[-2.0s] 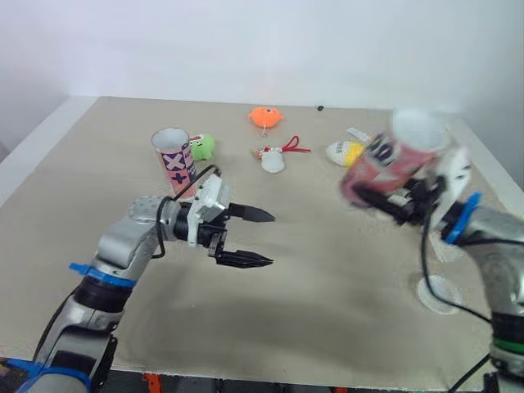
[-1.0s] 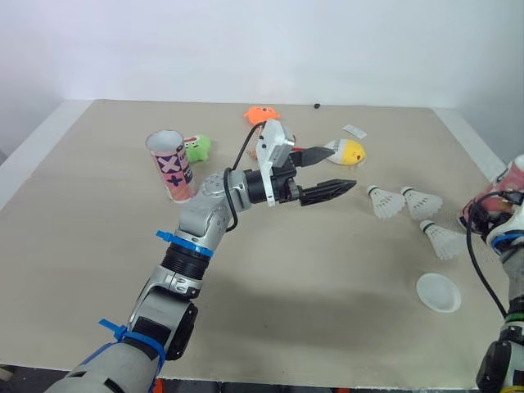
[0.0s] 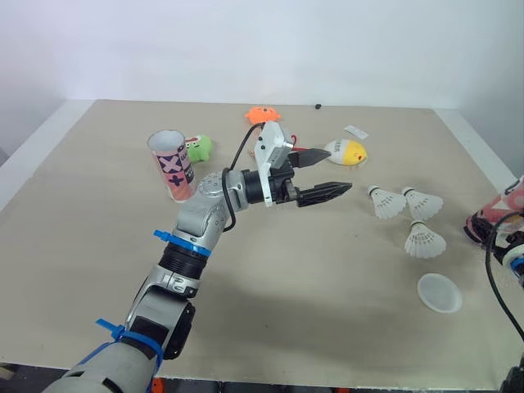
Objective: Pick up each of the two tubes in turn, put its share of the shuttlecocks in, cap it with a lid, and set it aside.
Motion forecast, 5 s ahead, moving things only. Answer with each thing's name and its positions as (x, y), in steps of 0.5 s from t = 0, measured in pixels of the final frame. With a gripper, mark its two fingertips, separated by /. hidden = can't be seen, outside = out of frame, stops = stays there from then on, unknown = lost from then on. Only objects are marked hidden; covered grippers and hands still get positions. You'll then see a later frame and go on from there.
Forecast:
pink tube with circle pattern: (504, 208) (494, 205) stops
pink tube with navy crosses: (172, 165) (172, 165) (172, 165) (172, 165) (172, 165) (172, 165) (166, 161) (170, 164) (203, 192) (223, 233) (219, 237)
left gripper: (332, 153)/(353, 185) (296, 160)/(316, 188) (225, 219)/(245, 246) (167, 218)/(199, 230) (147, 201)/(180, 205) (157, 187)/(191, 188) (160, 177)/(193, 177) (167, 180)/(192, 183) (199, 208)/(205, 225) (215, 244)/(212, 265) (209, 245)/(204, 266)
right gripper: (470, 221)/(494, 206) (455, 228)/(493, 229) (294, 219)/(314, 188) (265, 205)/(287, 183) (273, 205)/(298, 183) (280, 206)/(306, 185) (283, 206)/(310, 185) (287, 213)/(314, 191) (308, 234)/(334, 210) (326, 220)/(363, 213) (344, 209)/(377, 206)

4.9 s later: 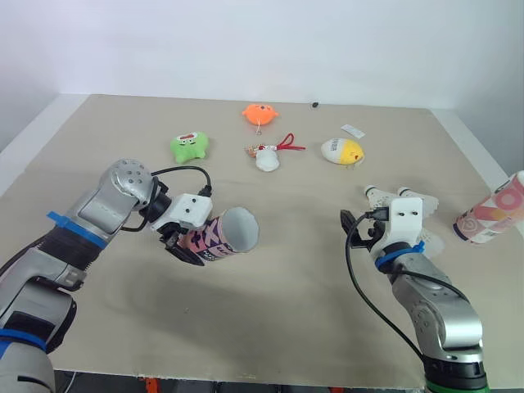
pink tube with navy crosses: (219, 236) (218, 241) (217, 245) (215, 245) (219, 245) (221, 244) (234, 245) (242, 245) stops
white shuttlecock: (386, 202) (379, 201) (351, 189) (303, 198) (263, 225) hidden hidden hidden hidden hidden hidden
left gripper: (210, 244)/(205, 264) (207, 251)/(202, 272) (204, 255)/(200, 277) (203, 255)/(198, 277) (206, 255)/(201, 277) (208, 255)/(204, 277) (221, 257)/(217, 279) (230, 258)/(226, 280) stops
right gripper: (341, 210)/(378, 208) (352, 202)/(373, 200) (339, 193)/(349, 191) (300, 215)/(309, 207) (263, 241)/(272, 232) (259, 254)/(262, 230) (331, 258)/(340, 238) (391, 259)/(406, 248) (387, 252)/(405, 245) (397, 251)/(413, 243) (411, 246)/(422, 242)

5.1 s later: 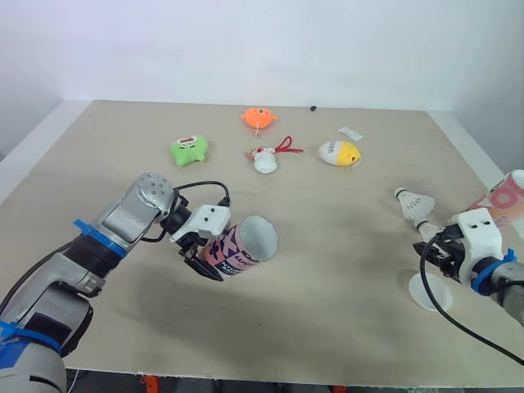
white shuttlecock: (435, 236) (434, 223) (433, 211) (362, 217) (273, 229) (251, 242) (251, 242) (251, 242) (251, 242) (251, 242) hidden
white shuttlecock: (418, 204) (418, 204) (418, 204) (418, 204) (418, 204) hidden (418, 204) (403, 190) (387, 176) (314, 207) (282, 223)
right gripper: (413, 245)/(424, 242) (419, 236)/(429, 233) (425, 227)/(433, 224) (365, 233)/(371, 228) (288, 243)/(293, 235) (305, 242)/(305, 203) (390, 226)/(412, 215) (383, 206)/(398, 199) (376, 186)/(384, 182) (309, 223)/(315, 214) (282, 240)/(288, 229)

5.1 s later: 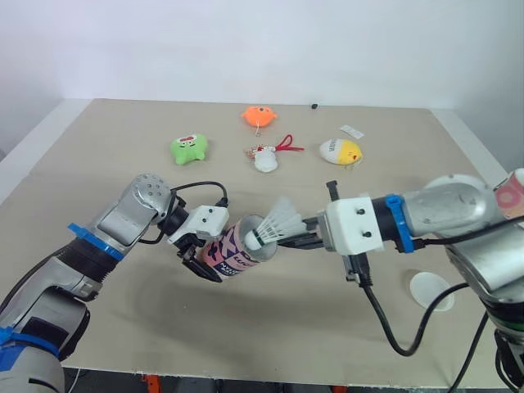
pink tube with navy crosses: (237, 247) (237, 247) (237, 247) (237, 247) (238, 245) (248, 245) (272, 247) (287, 251) stops
white shuttlecock: (275, 226) (254, 240) (250, 242) hidden hidden (257, 238) (277, 239) (289, 243) stops
round white plastic lid: (431, 291) (431, 291) (431, 291) (431, 291) hidden (431, 291) (431, 291) (431, 291) (431, 289) (430, 288) (394, 262)
left gripper: (225, 260)/(222, 282) (225, 260)/(222, 282) (225, 260)/(222, 282) (226, 258)/(223, 280) (226, 257)/(223, 279) (238, 257)/(235, 280) (269, 259)/(266, 286) (288, 260)/(287, 290) stops
right gripper: (277, 243)/(282, 232) (290, 247)/(285, 203) (279, 242)/(277, 227) (254, 248)/(252, 243) (246, 236)/(243, 231) (288, 215)/(286, 209) (367, 231)/(371, 217) (417, 266)/(426, 239) (428, 281)/(435, 259) (429, 280)/(432, 271) (389, 245)/(390, 239)

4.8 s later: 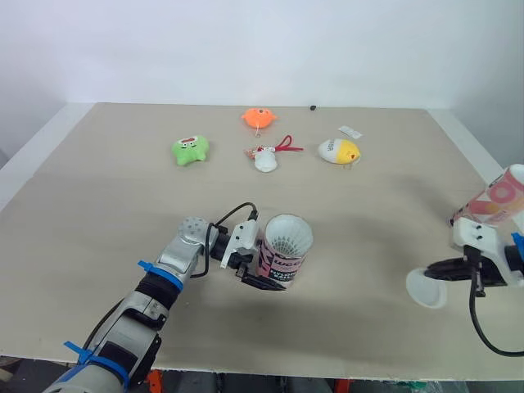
round white plastic lid: (427, 288) (345, 223) (297, 223) (296, 226) (294, 229) (293, 229) (292, 229) stops
right gripper: (423, 273)/(427, 268) (337, 203)/(336, 196) (287, 210)/(283, 204) (282, 213)/(279, 207) (278, 216)/(275, 211) (276, 216)/(273, 210) (276, 216)/(273, 211) (279, 223)/(271, 210) (283, 240)/(261, 202) (294, 222)/(290, 209) (284, 233)/(280, 227)

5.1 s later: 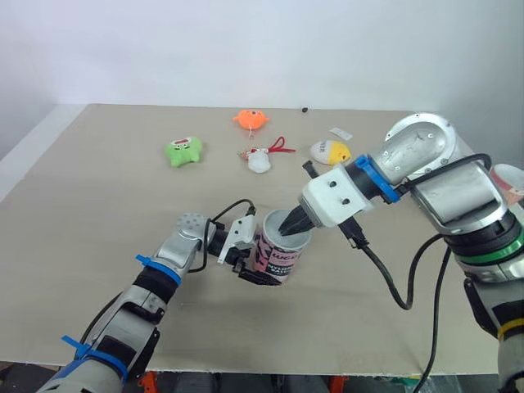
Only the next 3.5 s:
pink tube with navy crosses: (282, 247) (284, 247) (281, 248) (281, 248) (278, 251) (273, 243) (380, 192) (420, 192)
round white plastic lid: (287, 230) (288, 229) (284, 230) (284, 230) (282, 233) (274, 223) (395, 168) (440, 166)
left gripper: (282, 255)/(282, 284) (286, 256)/(286, 285) (281, 247)/(277, 289) (234, 236)/(232, 270) (241, 226)/(232, 271) (242, 225)/(232, 273) (276, 188)/(280, 227) (294, 168)/(306, 201)
right gripper: (282, 235)/(278, 230) (327, 185)/(326, 178) (350, 244)/(355, 215) (322, 299)/(327, 258) (277, 293)/(285, 255) (260, 273)/(270, 245) (350, 214)/(373, 195) (380, 210)/(406, 196)

